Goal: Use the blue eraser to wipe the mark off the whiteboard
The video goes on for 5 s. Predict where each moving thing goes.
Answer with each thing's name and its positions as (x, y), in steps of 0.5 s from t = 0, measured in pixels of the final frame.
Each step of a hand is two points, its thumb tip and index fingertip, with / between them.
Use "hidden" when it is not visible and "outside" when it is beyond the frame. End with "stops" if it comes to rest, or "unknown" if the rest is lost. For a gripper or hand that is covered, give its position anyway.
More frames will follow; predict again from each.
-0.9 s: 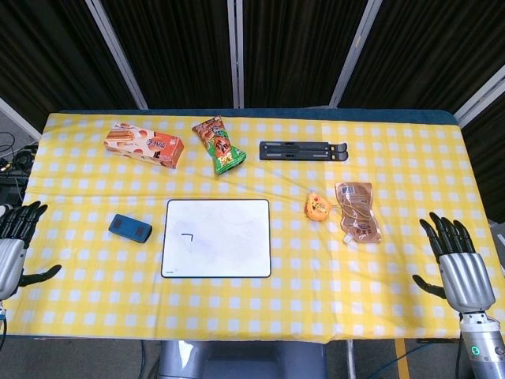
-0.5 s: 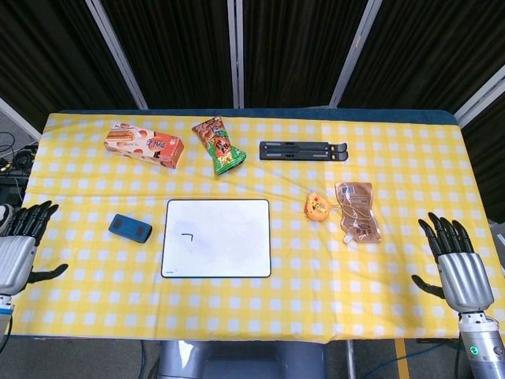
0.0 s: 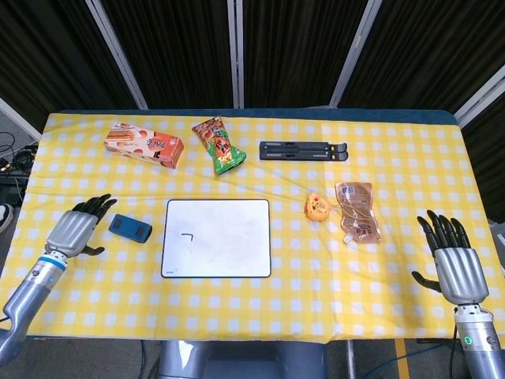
blue eraser: (130, 228) (130, 228) (130, 227) (142, 223) (187, 225) (195, 235) (193, 234) (193, 235) (200, 241) (192, 236) (157, 219)
left robot hand: (103, 249)/(116, 201) (125, 245)/(140, 213) (125, 239)/(131, 220) (137, 235)/(141, 217) (180, 236)/(187, 219) (189, 246)/(196, 229) (188, 246)/(194, 228) (188, 247)/(194, 229) (193, 252)/(200, 235) (186, 248)/(192, 230) (154, 231)/(157, 214)
right robot hand: (413, 272)/(418, 217) (415, 272)/(421, 217) (415, 273)/(421, 218) (415, 272)/(421, 217) (420, 271)/(428, 216) (425, 270)/(435, 215) stops

